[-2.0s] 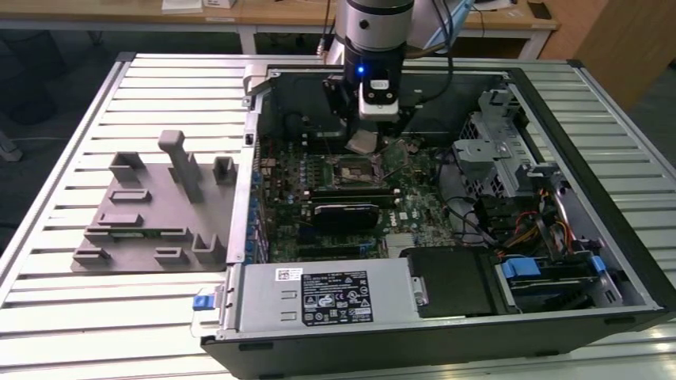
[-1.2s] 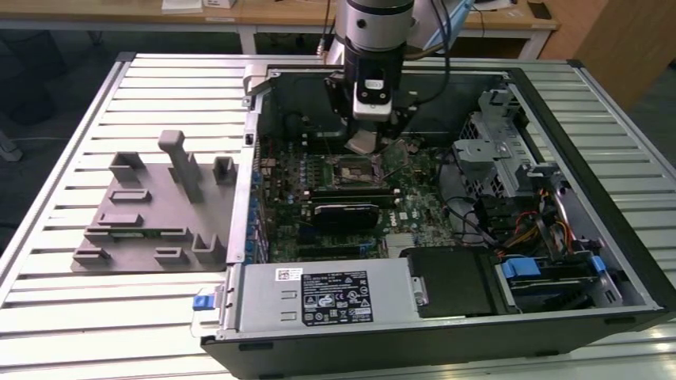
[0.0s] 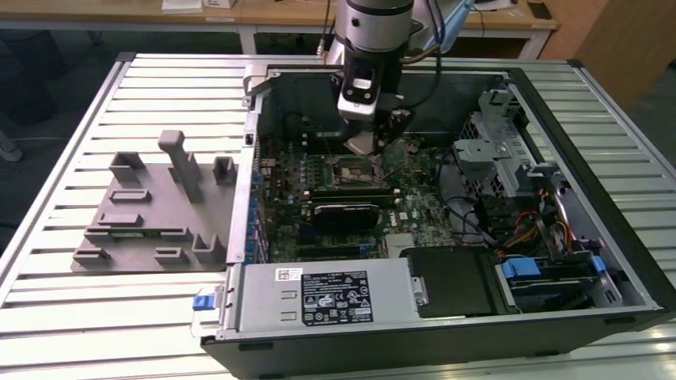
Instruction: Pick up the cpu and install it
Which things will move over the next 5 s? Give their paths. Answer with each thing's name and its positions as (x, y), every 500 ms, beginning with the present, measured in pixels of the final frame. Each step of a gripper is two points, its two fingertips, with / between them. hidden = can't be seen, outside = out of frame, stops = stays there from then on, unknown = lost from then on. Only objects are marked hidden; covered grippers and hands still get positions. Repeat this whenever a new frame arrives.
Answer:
gripper: (374, 157)/(355, 142) (374, 158)/(356, 142) (373, 159)/(357, 142) (372, 160)/(357, 143) (370, 161)/(358, 143) (369, 162)/(359, 143) (368, 163)/(360, 144) (367, 164)/(361, 144) stops

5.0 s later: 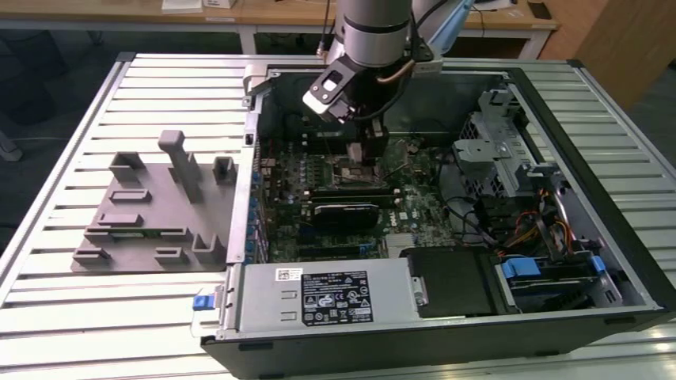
silver square CPU: (361, 151) (360, 153) (360, 156) (359, 158) (359, 160) (358, 161) (358, 163) stops
gripper: (366, 169)/(361, 149) (366, 171)/(361, 151) (365, 173)/(360, 154) (363, 174)/(359, 155) (362, 176)/(358, 157) (362, 178)/(357, 158) (361, 179)/(357, 160) stops

